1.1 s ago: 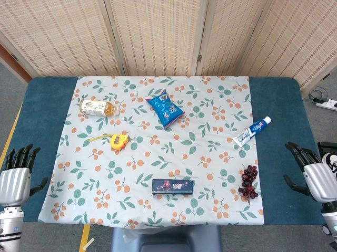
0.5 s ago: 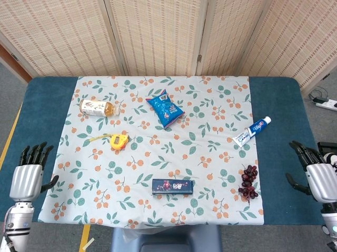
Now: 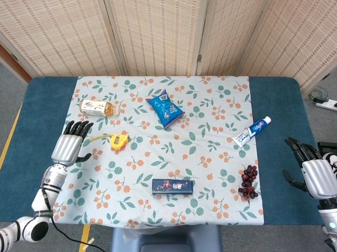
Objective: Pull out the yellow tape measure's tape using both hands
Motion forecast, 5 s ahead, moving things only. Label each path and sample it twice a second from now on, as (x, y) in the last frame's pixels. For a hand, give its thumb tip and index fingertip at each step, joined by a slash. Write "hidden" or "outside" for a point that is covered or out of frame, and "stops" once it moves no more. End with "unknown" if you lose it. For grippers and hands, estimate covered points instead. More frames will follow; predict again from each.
yellow tape measure: (119, 142) (119, 142) (119, 142) (119, 142) (120, 141) (125, 140) (135, 143) (148, 150) (160, 150) (162, 148) (162, 148)
left robot hand: (91, 154)/(93, 123) (109, 150)/(114, 122) (114, 152)/(118, 129) (116, 152)/(119, 131) (117, 151)/(120, 132) (123, 150)/(125, 131) (133, 154)/(136, 134) (144, 160)/(150, 140) (156, 160)/(161, 139) (158, 158)/(164, 138) (159, 157)/(164, 137)
right robot hand: (283, 171)/(285, 140) (284, 171)/(286, 140) (286, 171)/(288, 141) (288, 172)/(291, 141) (287, 171)/(290, 141) (263, 167)/(261, 142) (226, 161)/(220, 143) (189, 155)/(183, 144) (177, 151)/(172, 140) stops

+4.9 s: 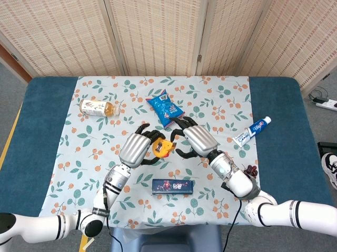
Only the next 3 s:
yellow tape measure: (163, 148) (162, 146) (162, 147) (157, 144) (142, 142) (128, 142) (128, 142)
left robot hand: (159, 157)/(165, 138) (157, 156)/(163, 137) (158, 156)/(163, 136) (153, 154)/(158, 134) (138, 151)/(142, 132) (122, 148)/(126, 132) (122, 149)/(126, 133)
right robot hand: (176, 150)/(172, 141) (178, 150)/(176, 144) (178, 147)/(178, 144) (182, 146)/(182, 143) (198, 147)/(198, 144) (223, 150)/(223, 147) (236, 153)/(237, 150)

